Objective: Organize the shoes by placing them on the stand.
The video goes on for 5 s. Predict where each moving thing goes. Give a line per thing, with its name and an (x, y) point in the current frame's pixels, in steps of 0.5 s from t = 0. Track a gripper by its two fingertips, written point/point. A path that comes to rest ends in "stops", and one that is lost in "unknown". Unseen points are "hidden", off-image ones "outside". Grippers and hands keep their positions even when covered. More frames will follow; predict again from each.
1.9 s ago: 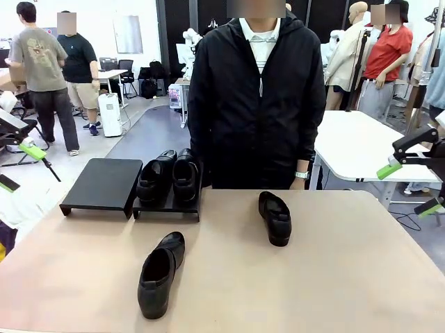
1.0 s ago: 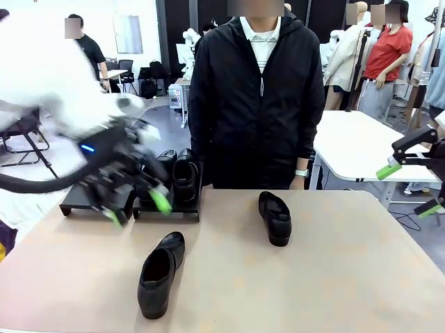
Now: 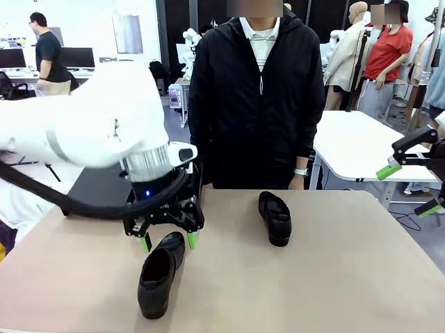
black leather shoe: (161, 275) (161, 275) (161, 275) (161, 275) (162, 275) (163, 273) (125, 259) (61, 240) (58, 239) (45, 205) (72, 167)
robot's left gripper: (192, 246)/(152, 248) (198, 271)/(160, 275) (197, 275)/(161, 277) (193, 278)/(164, 280) (184, 279)/(172, 280) (178, 278)/(177, 278) (180, 267)/(178, 267) (70, 235)/(69, 235) (51, 239)/(50, 239) (48, 209)/(47, 209) (76, 163)/(75, 163)

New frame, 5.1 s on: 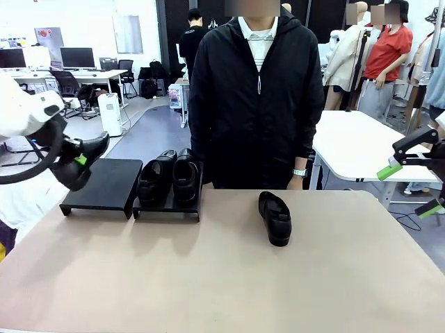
black leather shoe: (80, 160) (85, 164) (87, 170) (89, 175) stops
robot's left gripper: (83, 161)/(82, 161) (86, 166)/(85, 166) (90, 173)/(89, 172) (93, 168)/(83, 166) (94, 160)/(73, 158) (62, 169)/(47, 180) (19, 209)/(0, 232) (20, 205)/(2, 227) stops
robot's right gripper: (415, 214)/(379, 178) (415, 214)/(379, 178) (415, 214)/(379, 178) (415, 214)/(379, 178) (415, 214)/(379, 178) (415, 214)/(379, 178) (415, 214)/(379, 178) (415, 214)/(379, 178) (415, 214)/(379, 178) (384, 211)/(345, 185) (292, 208)/(260, 208)

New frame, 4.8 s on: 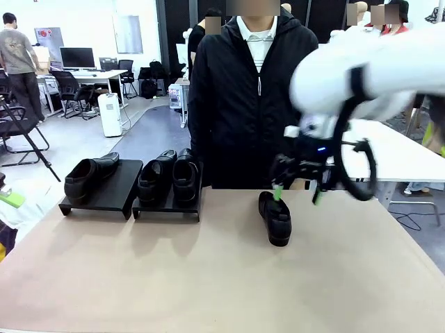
black leather shoe: (276, 219) (276, 219) (276, 219) (276, 219) (276, 219) (279, 218) (297, 222) (322, 233) (308, 244) (261, 253) (217, 260)
robot's right gripper: (313, 204)/(278, 198) (284, 209)/(254, 210) (274, 204)/(246, 205) (275, 213)/(248, 215) (272, 217)/(255, 217) (268, 217)/(264, 218) (286, 213)/(284, 213) (311, 239)/(309, 239) (311, 240)/(310, 240) (240, 257)/(239, 257) (201, 264)/(199, 264)

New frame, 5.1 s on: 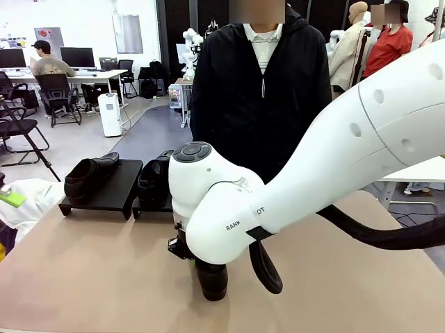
robot's left gripper: (20, 204)/(2, 227) (20, 204)/(2, 227) (20, 204)/(2, 227) (20, 204)/(2, 227) (20, 204)/(2, 227) (20, 204)/(2, 227) (20, 204)/(2, 227) (99, 227)/(67, 241) (218, 276)/(174, 281) (217, 282)/(172, 287) (216, 259)/(175, 264)
robot's right gripper: (196, 264)/(195, 264) (197, 262)/(182, 261) (220, 239)/(186, 238) (333, 217)/(296, 204) (407, 227)/(372, 204) (395, 227)/(359, 206) stops

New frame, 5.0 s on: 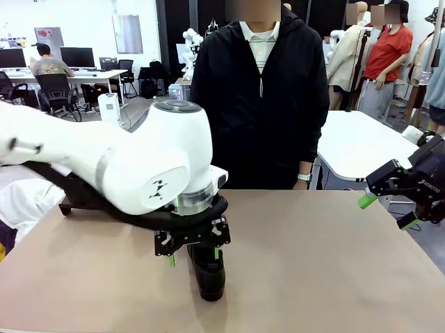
black leather shoe: (207, 262) (207, 262) (207, 262) (207, 262) (208, 262) (217, 255) (169, 242) (107, 229) (85, 225) (99, 199) (117, 175)
robot's left gripper: (216, 259)/(175, 264) (217, 258)/(182, 266) (212, 260)/(180, 269) (204, 264)/(190, 269) (198, 268)/(197, 268) (204, 255)/(203, 255) (141, 219)/(139, 219) (60, 223)/(58, 224) (63, 226)/(62, 227) (73, 205)/(72, 206) (103, 175)/(102, 175)

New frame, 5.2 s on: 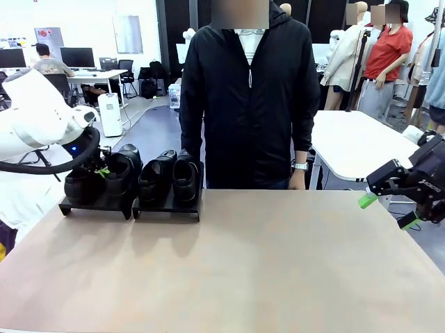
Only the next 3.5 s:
robot's left gripper: (107, 174)/(107, 174) (109, 178)/(108, 178) (112, 174)/(104, 176) (115, 162)/(94, 167) (72, 156)/(50, 170) (14, 192)/outside (14, 177)/outside (14, 178)/outside

